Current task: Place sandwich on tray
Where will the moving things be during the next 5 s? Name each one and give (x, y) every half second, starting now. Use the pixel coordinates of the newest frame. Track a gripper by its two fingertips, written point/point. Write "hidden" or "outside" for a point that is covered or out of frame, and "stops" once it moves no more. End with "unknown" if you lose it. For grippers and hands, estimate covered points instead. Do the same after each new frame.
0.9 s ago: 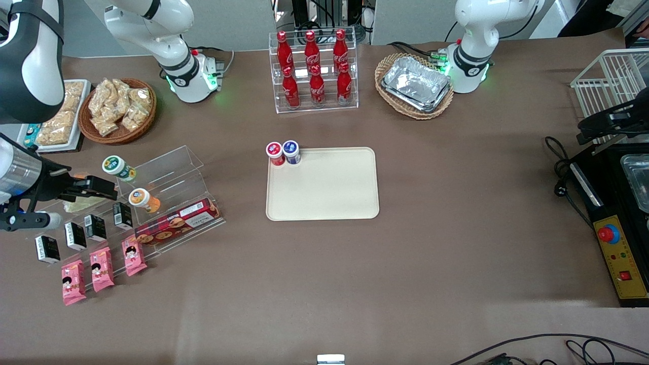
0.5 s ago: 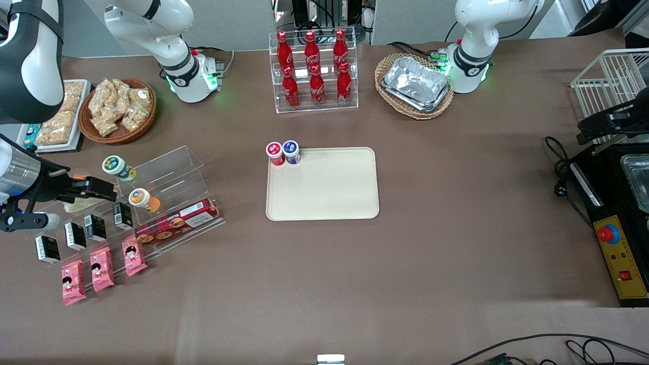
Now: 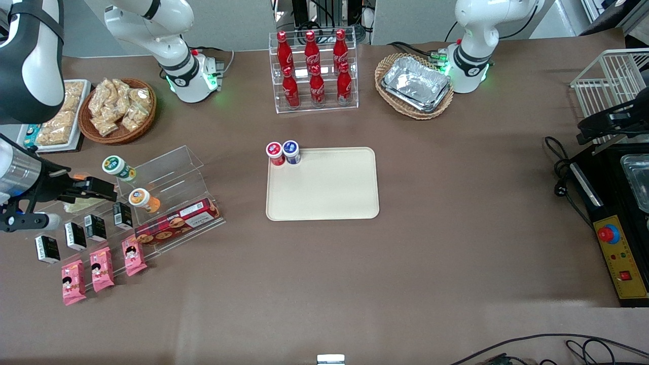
wrapped triangular sandwich: (88, 192) (88, 192) (88, 192) (88, 192) (88, 192) (88, 192) (88, 192) (88, 192) (81, 193) (59, 198) (73, 213)
gripper: (78, 199)/(115, 197) (59, 186)/(92, 197) (13, 162)/(37, 185) (25, 162)/(36, 190) (56, 171)/(63, 197) (79, 174)/(86, 199) (80, 176)/(88, 199) (77, 179)/(84, 197) (73, 185)/(77, 194) (44, 188)/(53, 195) (58, 203)/(71, 205)

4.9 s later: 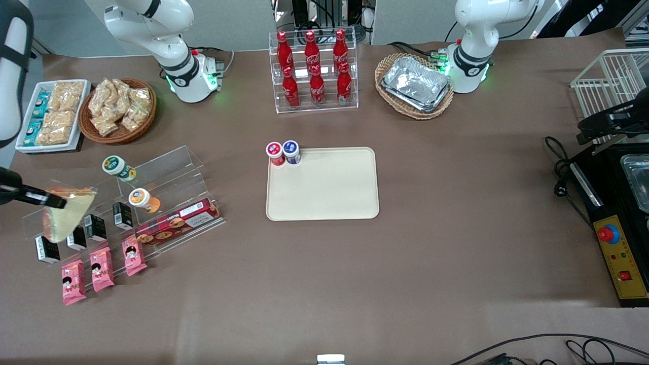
wrapped triangular sandwich: (67, 211) (117, 218) (193, 212) (254, 204) (295, 198) (316, 194) (320, 194) (318, 197) stops
gripper: (52, 201)/(65, 204) (96, 210)/(110, 208) (176, 201)/(189, 193) (241, 194)/(250, 182) (275, 195)/(279, 183) (315, 191)/(316, 178) (312, 198)/(311, 185) (314, 200)/(313, 187) (315, 206)/(318, 180) (269, 217)/(283, 188) (157, 209)/(188, 183)

